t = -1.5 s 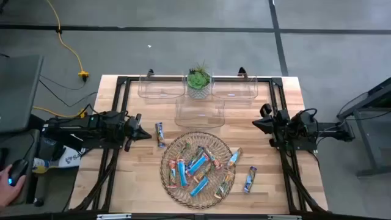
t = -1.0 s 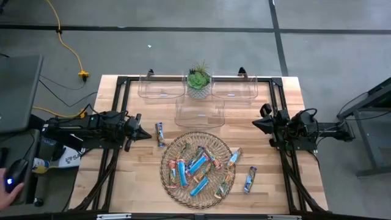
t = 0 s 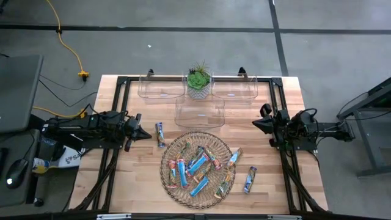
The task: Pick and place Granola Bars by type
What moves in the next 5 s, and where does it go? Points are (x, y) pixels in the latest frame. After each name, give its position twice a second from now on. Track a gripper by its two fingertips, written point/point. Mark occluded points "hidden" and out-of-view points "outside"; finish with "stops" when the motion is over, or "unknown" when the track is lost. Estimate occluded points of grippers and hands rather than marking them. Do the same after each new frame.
robot's right gripper: (252, 123)/(252, 123) (252, 123)/(252, 123) (252, 123)/(252, 123) (253, 123)/(253, 123) (261, 118)/(261, 118) (267, 116)/(267, 116) (262, 128)/(262, 128) (262, 144)/(262, 144) (262, 168)/(262, 168) (258, 192)/(258, 192) (256, 194)/(256, 194)

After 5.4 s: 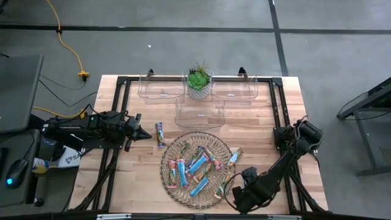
robot's right gripper: (254, 190)/(254, 190) (248, 182)/(250, 182) (247, 183)/(256, 183) (245, 183)/(254, 183) (245, 185)/(254, 186) (243, 188)/(252, 188) (245, 189)/(251, 189) (245, 190)/(249, 190) stops

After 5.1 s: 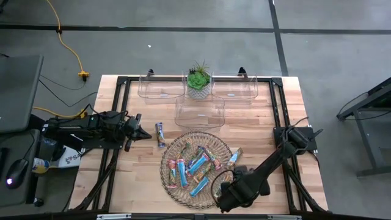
robot's right gripper: (245, 189)/(247, 188) (233, 179)/(235, 178) (216, 156)/(218, 156) (208, 120)/(209, 119) (223, 83)/(225, 82) (235, 67)/(236, 65) (245, 72)/(245, 71) (247, 85)/(247, 84) (249, 87)/(248, 86) (249, 87)/(248, 84) (250, 83)/(249, 79)

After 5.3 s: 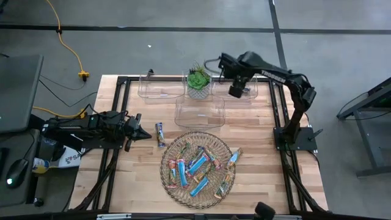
robot's right gripper: (240, 84)/(242, 80) (223, 97)/(225, 94) (223, 134)/(226, 131) (231, 160)/(236, 158) (232, 172)/(238, 171) (231, 174)/(236, 174) (233, 173)/(238, 173) (236, 168)/(241, 168) (235, 160)/(240, 161) (230, 155)/(238, 157) (229, 157)/(237, 159)

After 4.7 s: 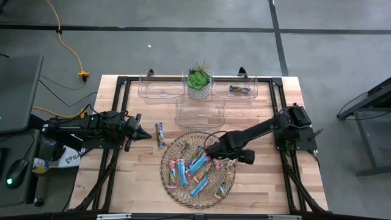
robot's right gripper: (229, 156)/(238, 158) (229, 157)/(237, 160) (227, 159)/(236, 161) (228, 159)/(236, 161) (228, 160)/(237, 162) (228, 162)/(236, 164) (230, 162)/(235, 164) (229, 163)/(232, 164) (227, 162)/(229, 162) (228, 161)/(230, 161) (233, 155)/(234, 155)

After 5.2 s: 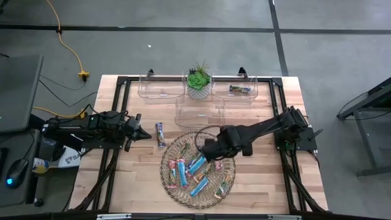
light blue and orange granola bar: hidden hidden (182, 71) (171, 67) (164, 68) (167, 77) (169, 80) (169, 83) (172, 82) hidden hidden
robot's right gripper: (225, 147)/(227, 147) (203, 117)/(205, 117) (181, 86)/(183, 86) (166, 65)/(167, 65) (163, 77)/(163, 76) (166, 79)/(167, 78) (173, 86)/(173, 84) (174, 89)/(174, 88) (175, 89)/(175, 87) (175, 89)/(175, 85) (163, 80)/(164, 77)

